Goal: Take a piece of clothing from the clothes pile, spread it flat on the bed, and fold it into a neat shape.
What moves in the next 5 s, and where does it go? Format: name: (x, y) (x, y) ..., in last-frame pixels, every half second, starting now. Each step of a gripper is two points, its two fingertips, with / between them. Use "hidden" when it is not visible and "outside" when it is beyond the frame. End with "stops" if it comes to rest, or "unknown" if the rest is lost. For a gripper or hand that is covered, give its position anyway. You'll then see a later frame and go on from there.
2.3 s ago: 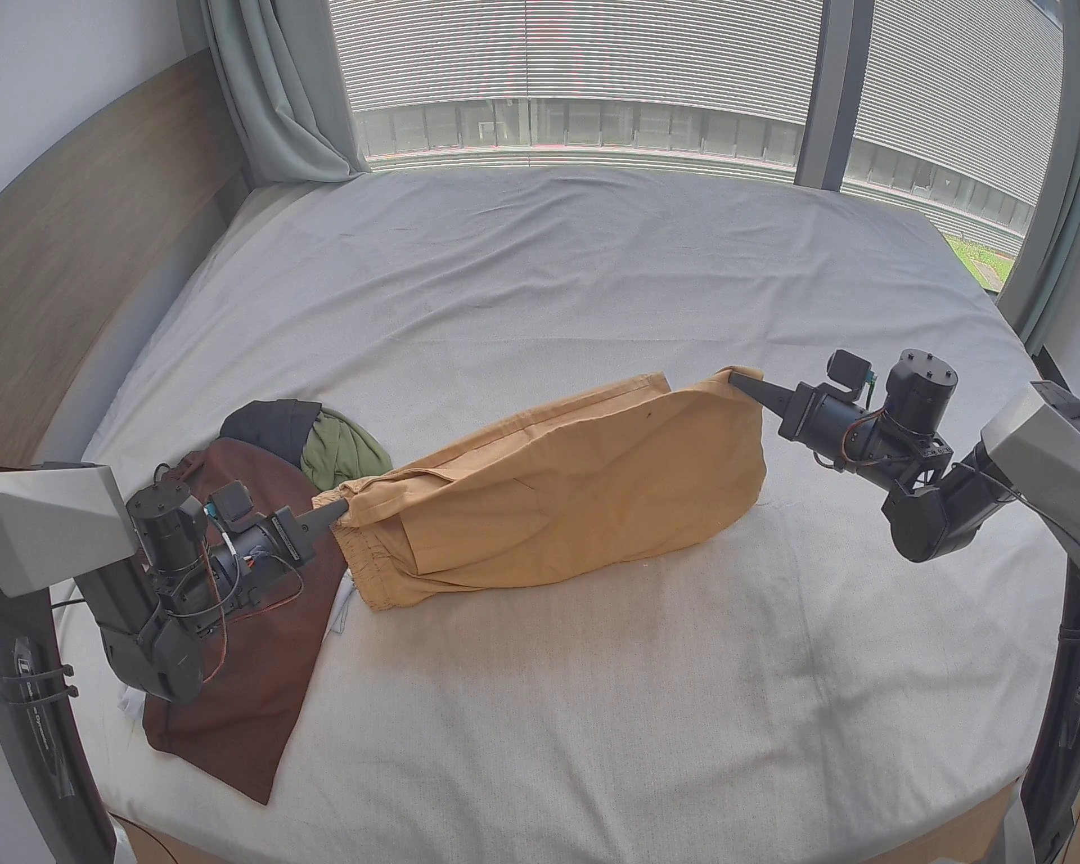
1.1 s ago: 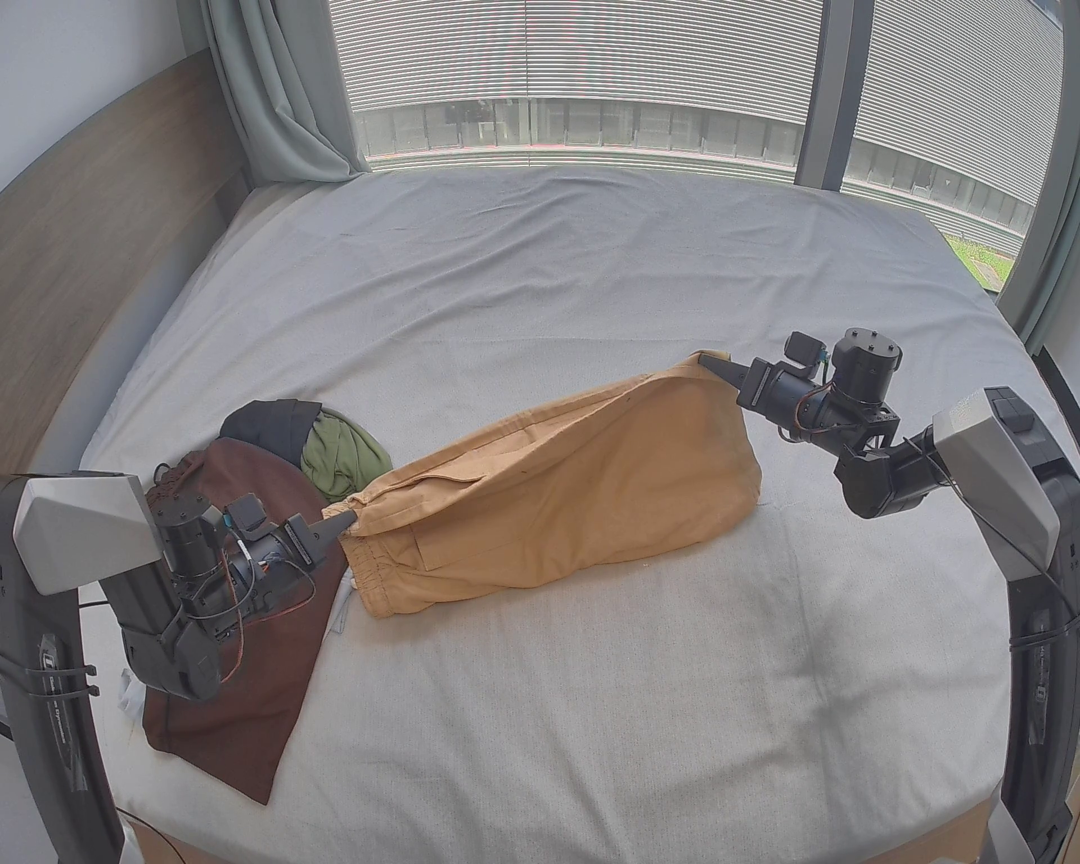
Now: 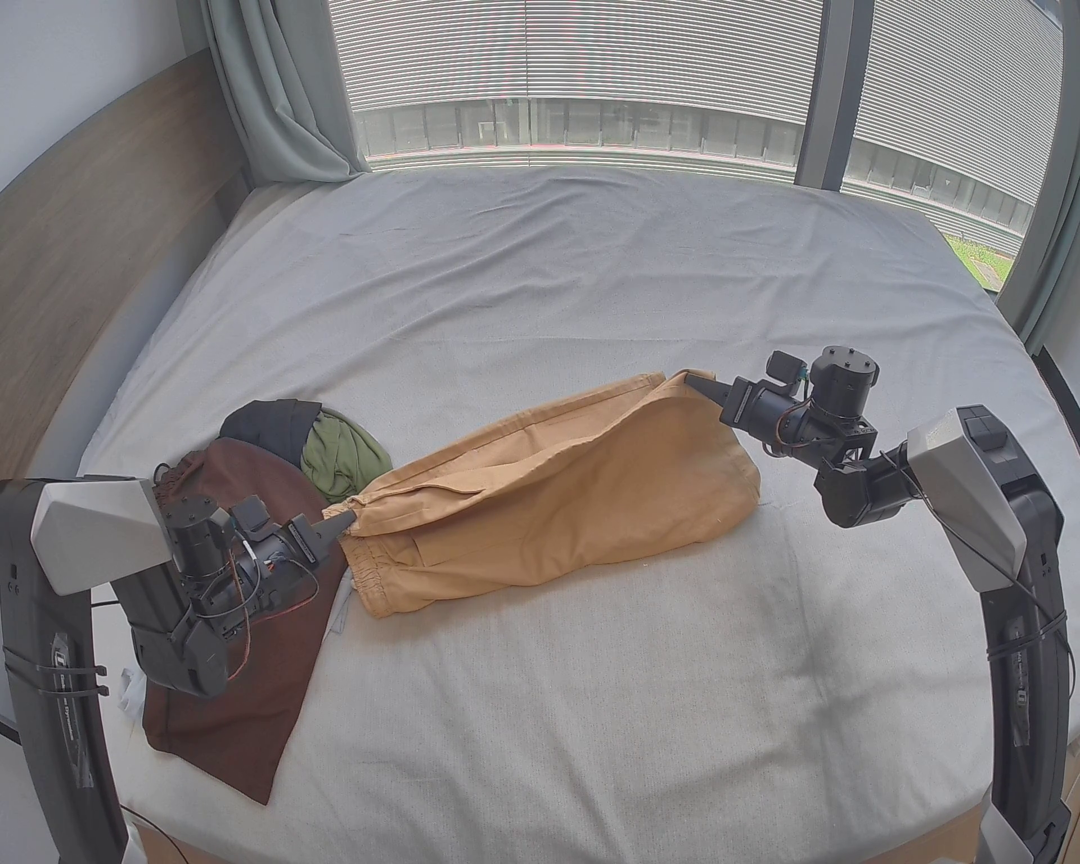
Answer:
robot's left gripper: (349, 518)/(352, 516) (332, 524)/(365, 497) (323, 513)/(356, 483) (316, 498)/(347, 466) (324, 506)/(357, 477) (328, 509)/(373, 497) (332, 511)/(381, 507) (332, 512)/(381, 509) (333, 514)/(382, 511) (334, 517)/(383, 513) (348, 527)/(393, 517)
robot's right gripper: (689, 377)/(691, 377) (678, 366)/(708, 377) (682, 383)/(719, 396) (696, 397)/(733, 411) (696, 440)/(733, 455) (700, 507)/(737, 519) (682, 531)/(721, 544) (634, 511)/(669, 529) (633, 504)/(664, 521) (651, 523)/(653, 524) (669, 540)/(671, 541)

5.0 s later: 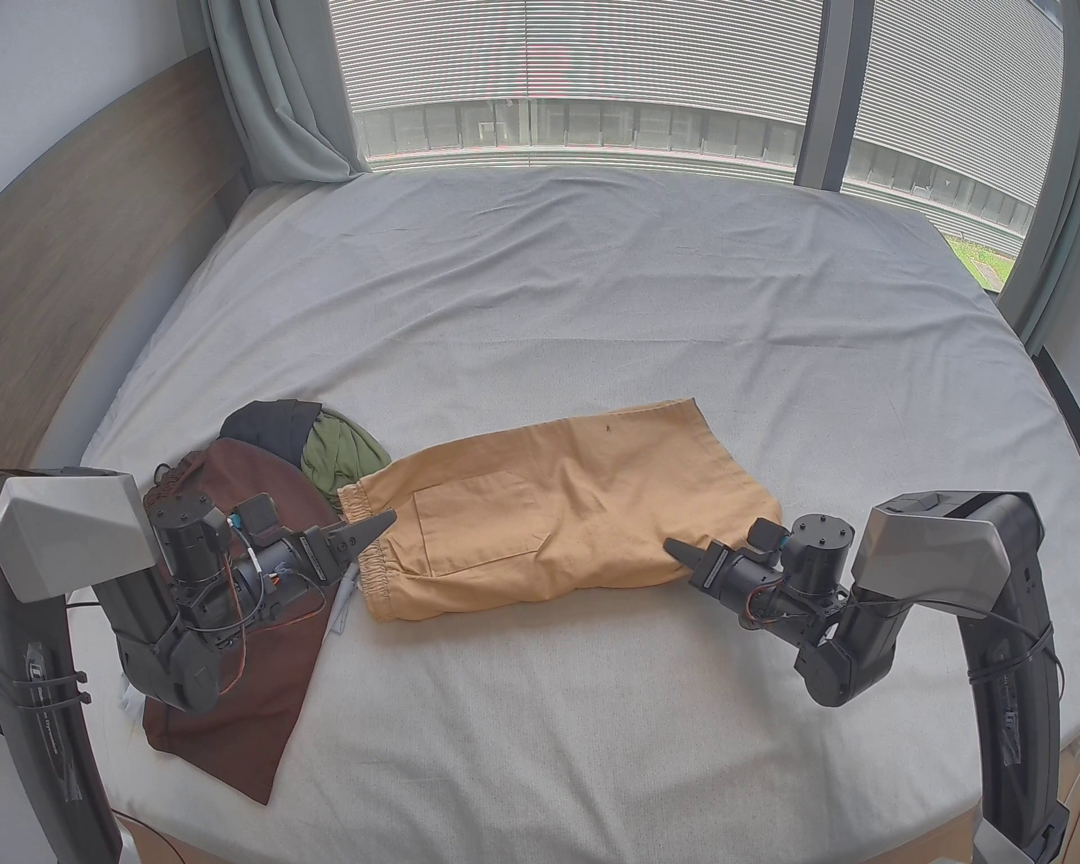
tan shorts: (562, 511) (593, 554) (604, 571) stops
robot's left gripper: (348, 527)/(393, 517) (356, 524)/(400, 515) (360, 518)/(403, 508) (358, 515)/(402, 506) (354, 508)/(398, 499) (356, 511)/(401, 505) (354, 514)/(400, 509) (356, 534)/(401, 528) (373, 581)/(417, 572) (388, 610)/(430, 595) (410, 607)/(441, 571)
robot's right gripper: (669, 540)/(671, 541) (705, 593)/(707, 594) (719, 620)/(723, 621) (698, 668)/(748, 674) (702, 650)/(749, 650) (726, 607)/(770, 618) (724, 613)/(768, 626) (740, 539)/(780, 554) (742, 529)/(782, 544) (738, 536)/(778, 551) (734, 543)/(774, 557)

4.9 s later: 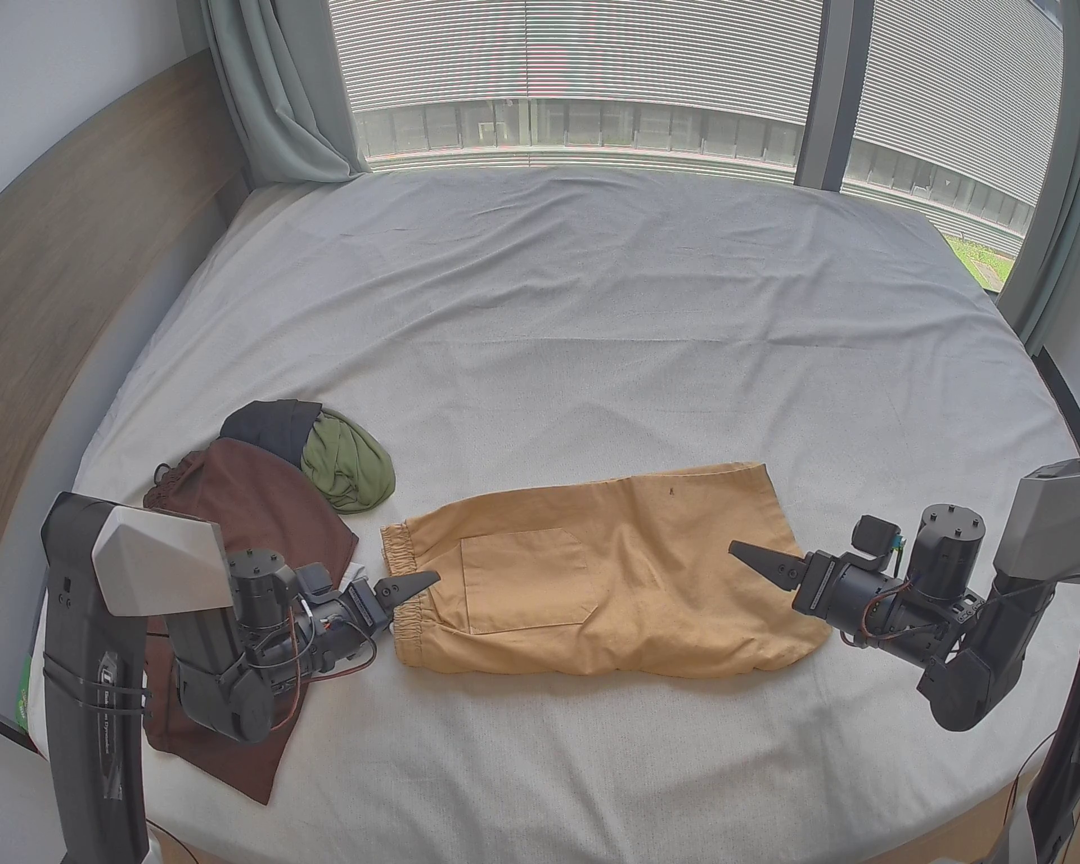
tan shorts: (607, 574) (608, 574) (609, 574) (607, 574) (591, 570) (568, 572) (550, 573) (554, 570) (566, 565) (584, 563) (601, 565)
robot's left gripper: (406, 613)/(438, 579) (426, 594)/(458, 556) (435, 586)/(444, 575) (435, 579)/(440, 575) (409, 562)/(414, 559) (381, 555)/(385, 552) (358, 547)/(361, 544) (371, 532)/(375, 528) (408, 518)/(411, 513) (456, 508)/(459, 503) (501, 509)/(505, 503)
robot's right gripper: (734, 543)/(774, 557) (733, 543)/(774, 557) (734, 543)/(774, 557) (734, 545)/(774, 559) (733, 549)/(774, 562) (731, 553)/(772, 566) (730, 553)/(771, 567) (725, 559)/(768, 570) stops

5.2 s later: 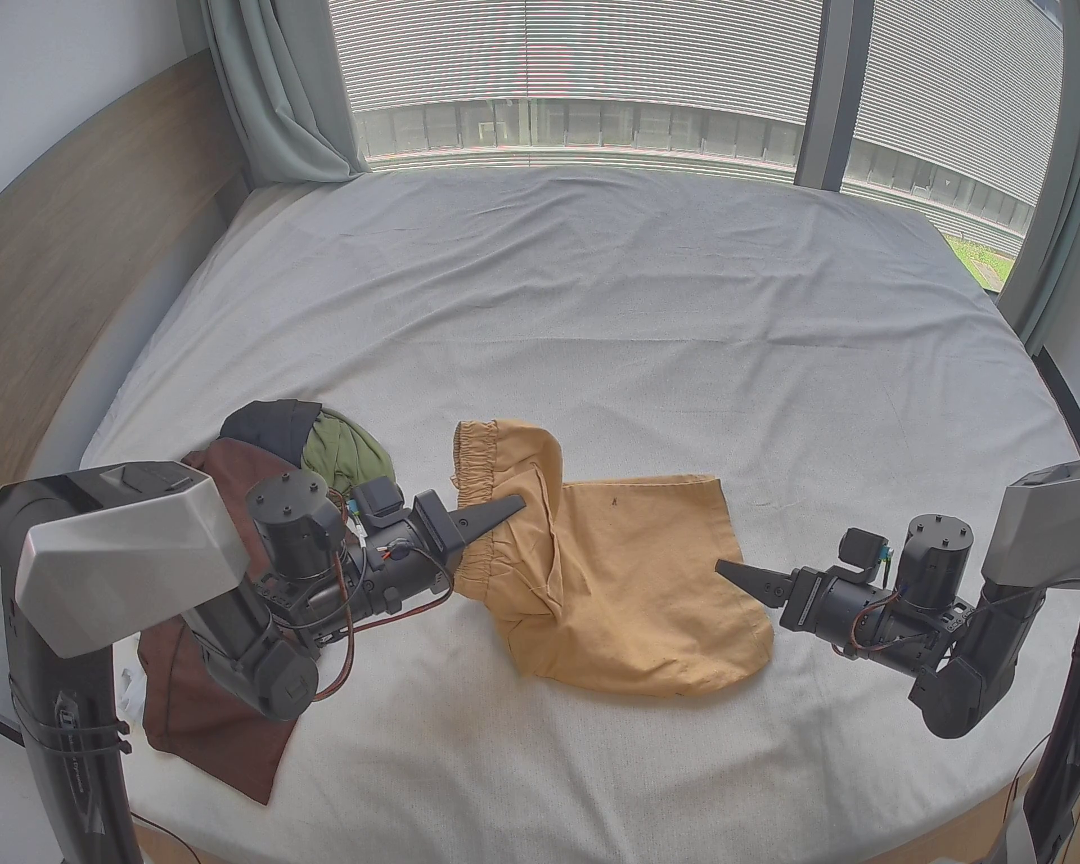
tan shorts: (607, 565) (626, 567) (636, 573) (646, 579) (651, 585) stops
robot's left gripper: (518, 511)/(521, 505) (566, 509)/(569, 503) (619, 536)/(623, 530) (649, 550)/(654, 545) (636, 567)/(668, 530) (592, 544)/(629, 512) (511, 534)/(548, 506) (448, 542)/(486, 525) (439, 536)/(479, 524) stops
robot's right gripper: (720, 562)/(763, 570) (718, 562)/(761, 570) (720, 556)/(764, 565) (722, 552)/(765, 562) (721, 552)/(764, 561) (713, 561)/(756, 570) (690, 604)/(736, 611) (682, 638)/(731, 644) (681, 618)/(730, 622) (664, 662)/(714, 664) (673, 658)/(725, 660)

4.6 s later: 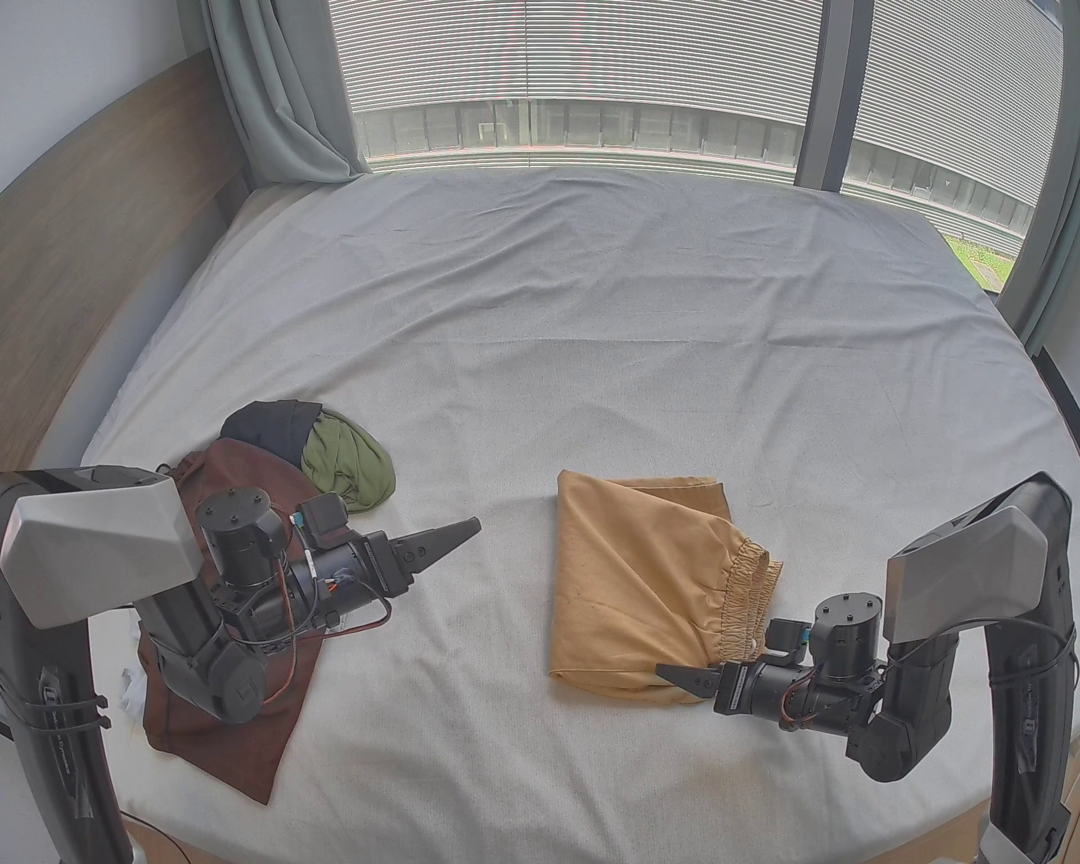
tan shorts: (660, 589) (656, 589) (656, 589) (656, 589) (656, 589) (655, 588) (649, 586) (639, 582) (628, 578) (624, 534) (621, 479)
robot's left gripper: (435, 535)/(477, 528) (434, 536)/(477, 529) (434, 535)/(476, 528) (434, 536)/(477, 529) (434, 537)/(477, 530) (435, 537)/(477, 529) (430, 533)/(477, 538) (415, 557)/(471, 605) (407, 555)/(464, 611) (406, 551)/(464, 606) (408, 544)/(465, 598)
robot's right gripper: (663, 666)/(714, 668) (684, 643)/(735, 645) (736, 628)/(784, 626) (724, 656)/(770, 656) (688, 637)/(730, 652) (697, 636)/(714, 642) (695, 636)/(703, 639) (668, 599)/(676, 601) (664, 580)/(671, 581) (668, 512)/(674, 514) (676, 437)/(678, 440)

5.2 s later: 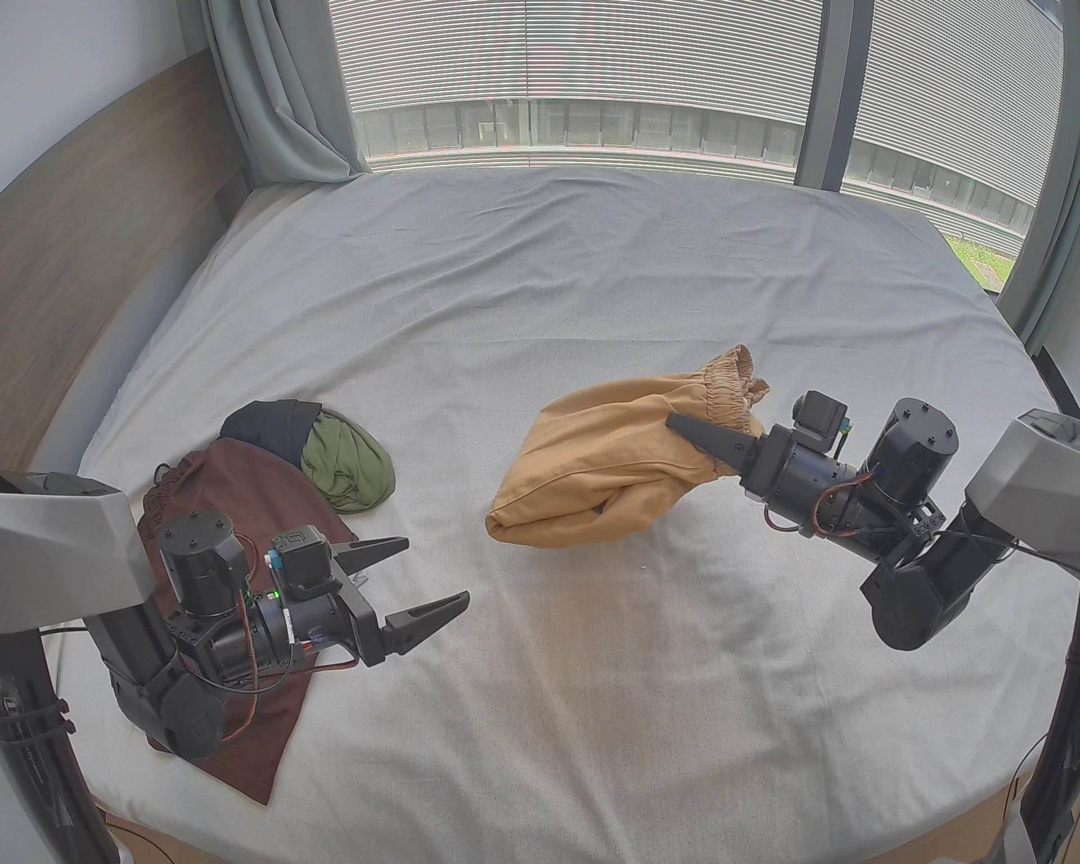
tan shorts: (619, 457) (614, 437) (594, 412) (589, 437) (596, 375) (582, 437) (587, 447) (591, 457) stops
robot's left gripper: (408, 545)/(465, 599) (407, 545)/(465, 598) (407, 544)/(464, 596) (408, 545)/(465, 596) (409, 540)/(466, 589) (409, 542)/(465, 590) (405, 537)/(461, 585) (401, 533)/(457, 580) (400, 533)/(457, 579) (399, 522)/(455, 569) (396, 517)/(452, 562)
robot's right gripper: (672, 416)/(674, 420) (657, 400)/(661, 404) (632, 380)/(635, 384) (628, 402)/(631, 406) (632, 335)/(634, 339) (619, 420)/(623, 424) (624, 475)/(628, 478) (618, 480)/(635, 492) (645, 501)/(672, 518) (692, 442)/(718, 459) (643, 421)/(672, 437)

